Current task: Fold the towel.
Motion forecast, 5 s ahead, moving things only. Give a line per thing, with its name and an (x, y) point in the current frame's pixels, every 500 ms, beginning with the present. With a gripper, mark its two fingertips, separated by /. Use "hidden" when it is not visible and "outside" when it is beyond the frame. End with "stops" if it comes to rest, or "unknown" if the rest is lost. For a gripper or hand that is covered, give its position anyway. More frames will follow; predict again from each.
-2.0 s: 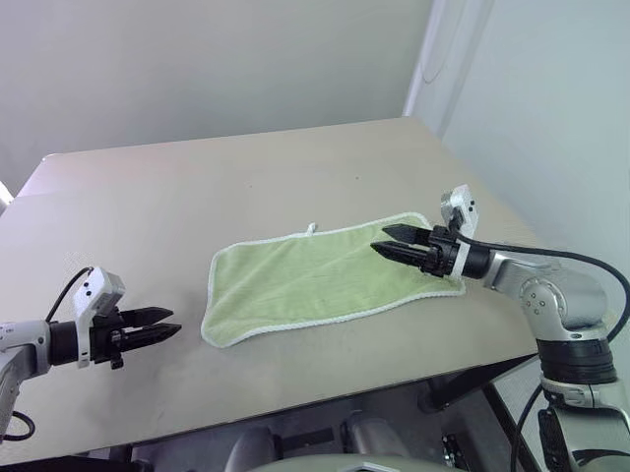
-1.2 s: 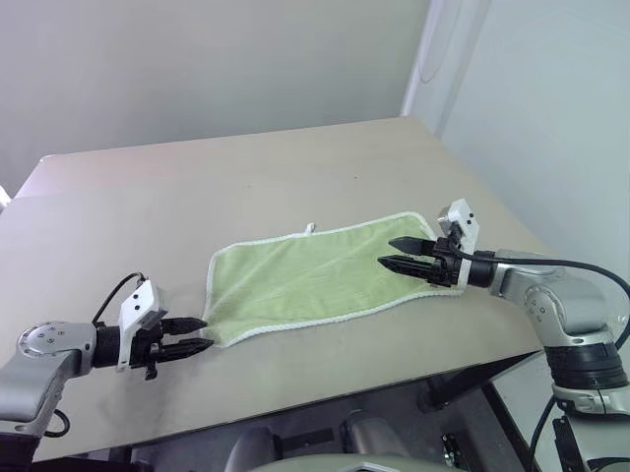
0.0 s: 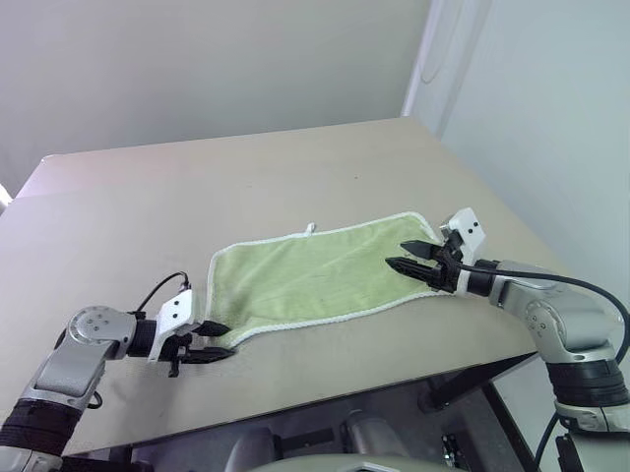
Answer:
light green towel with white trim: (324, 277) (325, 277) (325, 276) (326, 273) (327, 273) (331, 273) (329, 260) (317, 204) (285, 147) (293, 227) (292, 278)
left gripper: (231, 329)/(236, 352) (231, 328)/(236, 346) (229, 327)/(234, 339) (225, 323)/(231, 331) (225, 323)/(230, 330) (229, 322)/(234, 329) (222, 298)/(227, 305) (189, 187)/(193, 190) (155, 114)/(157, 117) (168, 248)/(172, 251) (154, 305)/(157, 308)
right gripper: (399, 244)/(385, 260) (403, 245)/(388, 261) (408, 248)/(393, 264) (426, 260)/(411, 277) (453, 279)/(437, 296) (459, 281)/(448, 294) (457, 261)/(452, 266) (458, 165)/(453, 171) (421, 100)/(417, 103) (423, 223)/(418, 229) (434, 302)/(429, 309)

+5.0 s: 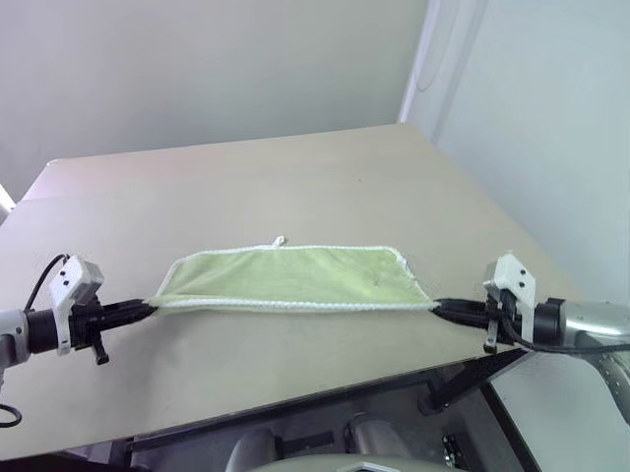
light green towel with white trim: (292, 278) (288, 284) (285, 279) (282, 276) (281, 273) (281, 273) (279, 273) (265, 275) (269, 273) (274, 271) (306, 268)
left gripper: (154, 305)/(157, 308) (156, 299)/(160, 302) (160, 276)/(171, 281) (167, 263)/(186, 269) (164, 249)/(187, 258) (168, 248)/(188, 265) (231, 263)/(244, 290) (256, 282)/(263, 318) (257, 277)/(265, 311) (258, 271)/(267, 306) (258, 268)/(269, 301)
right gripper: (434, 302)/(429, 309) (419, 281)/(414, 288) (405, 261)/(397, 271) (393, 243)/(379, 258) (389, 232)/(369, 249) (390, 253)/(382, 245) (406, 303)/(394, 286) (387, 289)/(376, 265) (387, 276)/(378, 258) (388, 262)/(382, 254) (408, 251)/(403, 246)

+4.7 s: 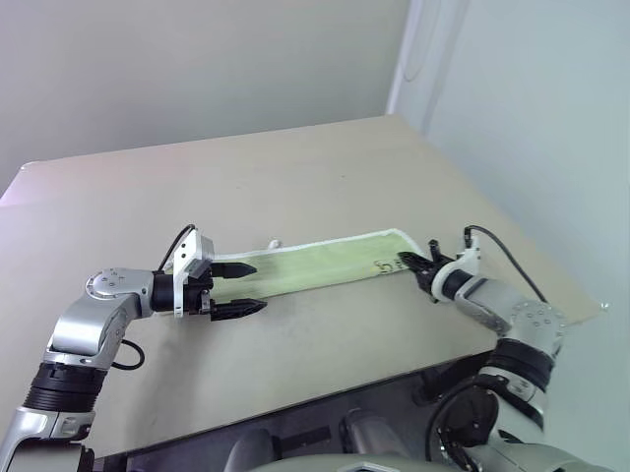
light green towel with white trim: (285, 269) (320, 268) (334, 267) (324, 269) (322, 269) (322, 271) (322, 271) (323, 271) (329, 271) stops
left gripper: (258, 269)/(268, 304) (259, 266)/(270, 300) (260, 265)/(272, 297) (259, 266)/(271, 298) (255, 265)/(268, 295) (241, 263)/(257, 283) (231, 260)/(242, 262) (233, 266)/(242, 261) (245, 276)/(258, 268) (262, 276)/(269, 271) (261, 278)/(265, 276)
right gripper: (402, 259)/(397, 254) (412, 246)/(407, 241) (393, 248)/(388, 245) (352, 262)/(342, 267) (356, 235)/(337, 244) (353, 234)/(331, 247) (347, 244)/(326, 256) (353, 238)/(331, 247) (359, 239)/(337, 247) stops

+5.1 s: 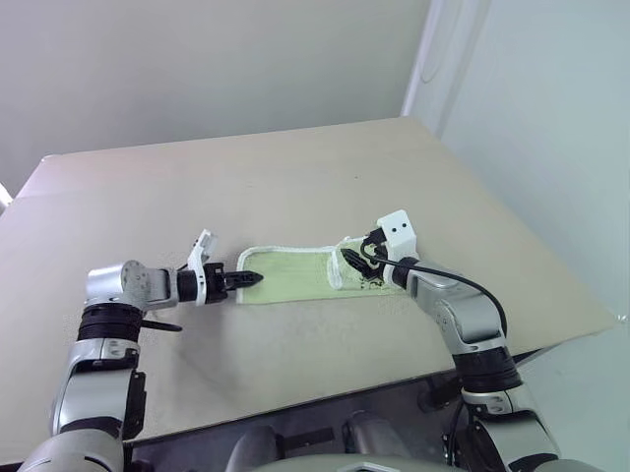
light green towel with white trim: (328, 270) (305, 275) (283, 279) (288, 279) (302, 279) (304, 280) stops
left gripper: (260, 279)/(264, 277) (245, 274)/(249, 272) (230, 269)/(233, 267) (264, 263)/(268, 261) (307, 268)/(312, 266) (324, 270)/(332, 268) (316, 257)/(326, 253) (294, 249)/(303, 250) (285, 263)/(293, 281) (276, 277)/(284, 311) (278, 277)/(284, 314)
right gripper: (361, 241)/(341, 249) (354, 243)/(334, 259) (347, 246)/(328, 270) (352, 249)/(331, 274) (362, 254)/(339, 276) (367, 256)/(343, 276) (366, 254)/(343, 274) (363, 252)/(339, 271) (359, 257)/(336, 278) (355, 262)/(333, 285) (340, 248)/(317, 266)

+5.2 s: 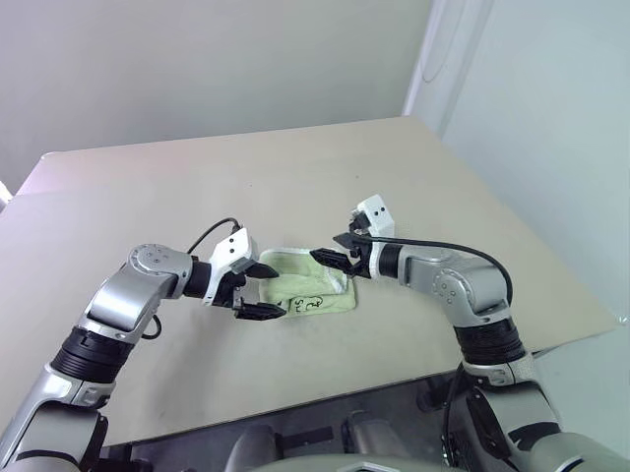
left gripper: (280, 275)/(286, 312) (273, 268)/(283, 304) (268, 269)/(279, 304) (264, 274)/(274, 308) (259, 278)/(269, 312) (255, 281)/(264, 315) (253, 277)/(263, 310) (267, 261)/(279, 289) (292, 256)/(307, 282) (299, 262)/(312, 291) (286, 255)/(298, 284)
right gripper: (333, 238)/(309, 252) (324, 251)/(305, 267) (319, 253)/(311, 259) (323, 247)/(317, 253) (328, 241)/(322, 246) (332, 231)/(324, 237) (338, 223)/(321, 234) (341, 223)/(317, 239) (326, 259)/(304, 281) (332, 269)/(311, 293) (329, 269)/(312, 297)

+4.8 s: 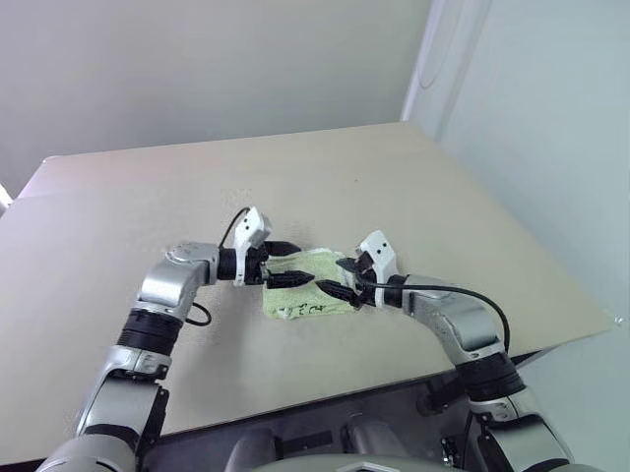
light green towel with white trim: (309, 284) (309, 283) (309, 283) (309, 283) (309, 280) (338, 235) (372, 232) (380, 253) (378, 256) stops
left gripper: (302, 250)/(315, 276) (261, 264)/(274, 295) (247, 271)/(261, 302) (247, 271)/(262, 301) (244, 271)/(260, 300) (246, 267)/(262, 296) (249, 267)/(264, 297) (244, 275)/(259, 304) (240, 274)/(254, 302) (245, 258)/(260, 287) (252, 245)/(268, 274)
right gripper: (336, 262)/(315, 282) (319, 280)/(309, 319) (315, 284)/(307, 327) (315, 281)/(307, 318) (317, 285)/(311, 301) (348, 238)/(343, 242) (379, 236)/(374, 240) (388, 251)/(374, 272) (387, 227)/(363, 248) (379, 230)/(354, 242) (376, 238)/(350, 251)

